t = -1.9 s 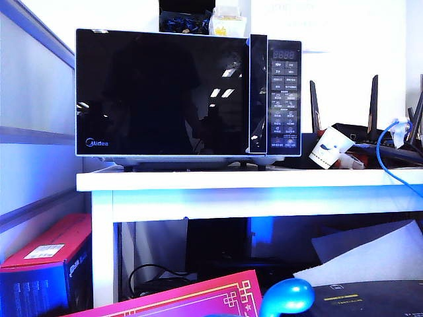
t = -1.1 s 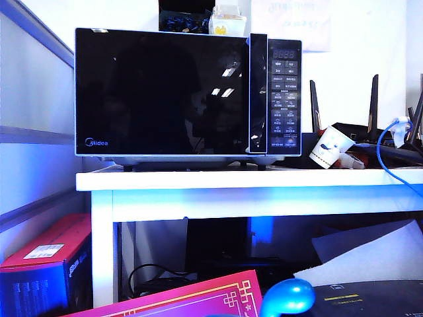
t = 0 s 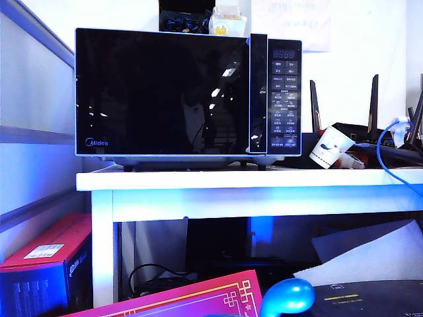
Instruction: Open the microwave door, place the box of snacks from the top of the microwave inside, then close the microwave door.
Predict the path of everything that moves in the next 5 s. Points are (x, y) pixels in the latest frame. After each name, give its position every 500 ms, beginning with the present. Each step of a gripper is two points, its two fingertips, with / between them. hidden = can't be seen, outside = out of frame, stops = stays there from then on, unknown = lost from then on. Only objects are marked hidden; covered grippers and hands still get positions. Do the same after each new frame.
robot's right gripper: outside outside (246, 37)/(277, 43) (248, 68)/(277, 72) (241, 75)/(270, 79) (241, 86)/(269, 89) (245, 89)/(272, 92) (244, 87)/(261, 89) (246, 89)/(260, 90) (248, 85)/(263, 87) (231, 69)/(269, 75)

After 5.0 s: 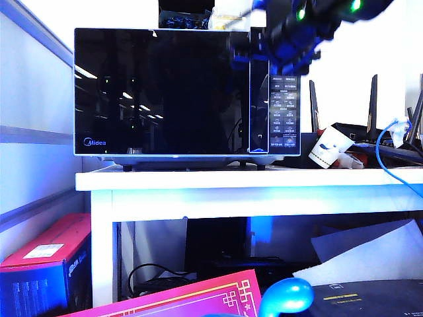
black microwave door: (171, 92) (172, 92) (172, 92) (172, 92) (171, 91) (171, 88) (170, 86) (168, 84) stops
robot's left gripper: outside outside outside outside outside outside outside outside outside outside (179, 24)/(179, 24)
robot's right gripper: (231, 67)/(269, 73) (246, 31)/(285, 35) (260, 24)/(286, 42) (251, 38)/(273, 56) (244, 29)/(261, 56) outside/(258, 35) outside/(255, 36) outside/(251, 37) outside/(249, 32) outside/(249, 32) outside/(245, 31)

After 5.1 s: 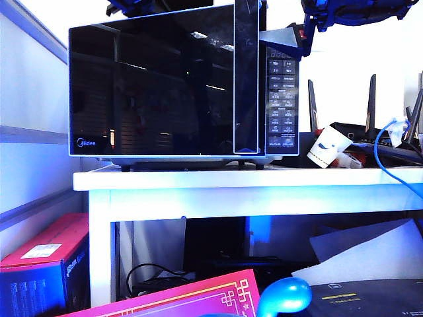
black microwave door: (166, 83) (164, 83) (166, 83) (166, 83) (167, 83) (167, 82) (165, 81) (158, 78) (147, 74) (126, 71) (101, 69)
robot's left gripper: (179, 23)/(179, 23) (183, 26)/(183, 26) (184, 28)/(184, 28) (185, 28)/(185, 28) (186, 28)/(186, 28) (187, 27)/(187, 27) (187, 27)/(187, 27) outside outside outside outside
robot's right gripper: outside/(243, 31) outside/(240, 30) outside/(246, 32) outside/(273, 29) (278, 10)/(289, 46) (262, 33)/(278, 52) (256, 27)/(270, 48) (243, 9)/(251, 39) outside/(220, 26) outside/(179, 7) outside

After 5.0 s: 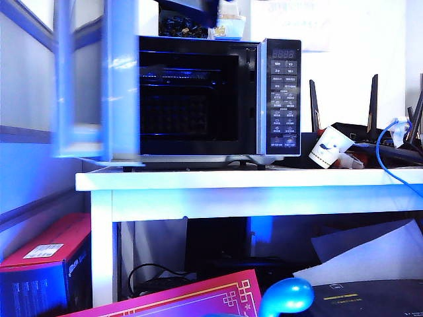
black microwave door: (99, 69) (65, 70) (42, 73) (38, 73) (42, 73) stops
robot's left gripper: outside outside (122, 3)/(122, 3) (121, 5)/(121, 5) (123, 8)/(123, 8) outside outside outside outside stops
robot's right gripper: outside outside outside outside outside outside outside outside/(243, 6) (206, 10)/(243, 16) (204, 9)/(241, 11) (204, 9)/(241, 9)

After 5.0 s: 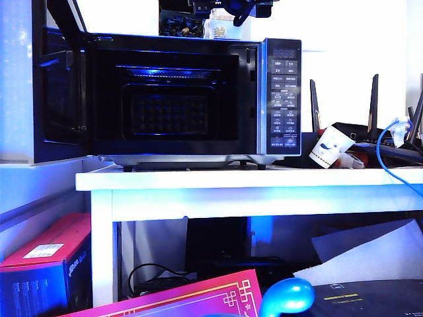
white snack box: (227, 24) (227, 24) (227, 24) (227, 24) (226, 24) (230, 24) (231, 24) (231, 21) (229, 16) (230, 3) hidden
robot's right gripper: (204, 8)/(241, 9) (207, 15)/(244, 14) (205, 29)/(241, 28) (205, 29)/(241, 31) (202, 25)/(238, 27) (210, 28)/(245, 30) (207, 32)/(237, 33) (210, 31)/(234, 33) (211, 25)/(236, 27) outside outside

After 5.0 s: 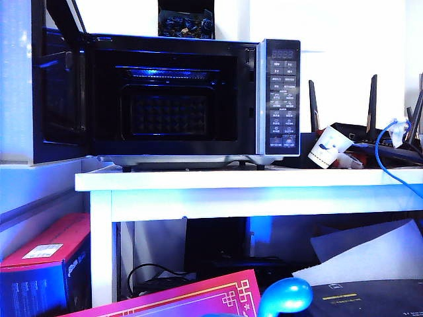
white snack box: hidden hidden (202, 1) (187, 19) (187, 52) (188, 85) (184, 101) (182, 101) (179, 103) (175, 112) (174, 112)
robot's right gripper: outside outside outside outside/(204, 3) (173, 40)/(202, 43) (175, 81)/(202, 82) (170, 97)/(195, 98) (173, 102)/(198, 102) (174, 107)/(197, 108) (165, 113)/(188, 114) (165, 113)/(187, 113)

